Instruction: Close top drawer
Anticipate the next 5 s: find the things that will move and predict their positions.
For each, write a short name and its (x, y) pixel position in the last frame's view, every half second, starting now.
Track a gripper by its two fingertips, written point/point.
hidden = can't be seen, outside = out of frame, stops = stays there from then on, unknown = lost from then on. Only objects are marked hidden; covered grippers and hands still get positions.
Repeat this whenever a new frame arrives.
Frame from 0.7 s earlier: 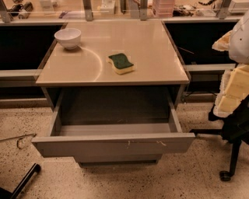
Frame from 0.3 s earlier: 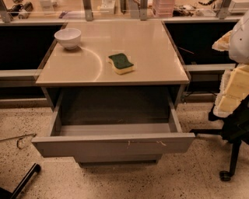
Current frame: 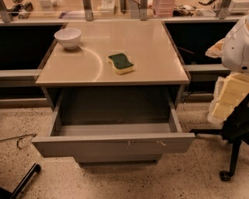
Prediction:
robot gripper with yellow fingers: (206, 54)/(213, 121) (190, 78)/(203, 147) (183, 89)/(198, 158) (176, 100)/(192, 167) (160, 122)/(177, 189) (157, 126)/(173, 192) (153, 130)/(169, 195) (146, 137)/(163, 197) (135, 147)/(152, 197) (133, 146)/(151, 196) (131, 141)/(147, 186)

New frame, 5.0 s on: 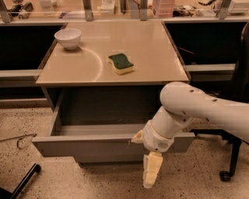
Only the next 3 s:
gray top drawer: (114, 122) (114, 118) (114, 114) (114, 110) (114, 104) stops
robot gripper with yellow fingers: (131, 141)/(147, 186) (130, 135)/(145, 179) (128, 130)/(143, 172) (127, 123)/(141, 164) (128, 112)/(139, 156) (127, 113)/(138, 156) (124, 116)/(136, 157)

